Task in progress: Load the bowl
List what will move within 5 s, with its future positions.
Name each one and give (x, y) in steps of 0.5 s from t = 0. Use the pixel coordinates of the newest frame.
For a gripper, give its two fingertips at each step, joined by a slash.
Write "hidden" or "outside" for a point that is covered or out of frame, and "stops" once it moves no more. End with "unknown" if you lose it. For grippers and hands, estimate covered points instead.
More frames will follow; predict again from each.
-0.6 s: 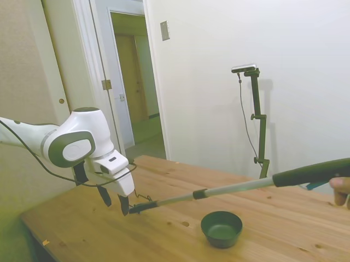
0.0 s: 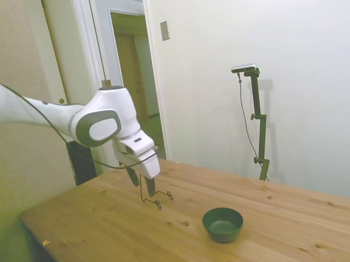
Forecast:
dark green bowl: (223, 225) (223, 225) (223, 225) (223, 225) (223, 225) (223, 224) (209, 211) (190, 197) (169, 184) (157, 178) (154, 178)
robot gripper: (137, 186)/(151, 196) (167, 195)/(183, 207) (197, 203)/(214, 218) (207, 211)/(222, 223) (208, 214)/(218, 222) (209, 216)/(213, 220) (195, 202)/(198, 204) (177, 187)/(179, 190) (157, 176)/(159, 178) (146, 170)/(149, 173) (143, 170)/(146, 173)

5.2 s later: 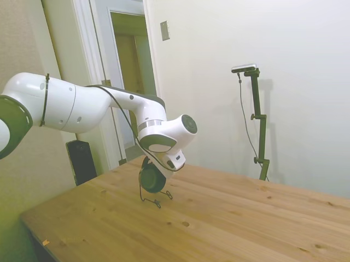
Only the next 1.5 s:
dark green bowl: (153, 179) (153, 181) (153, 184) (153, 186)
robot gripper: (142, 171)/(144, 173) (140, 169)/(147, 175) (139, 167)/(149, 177) (138, 165)/(151, 179)

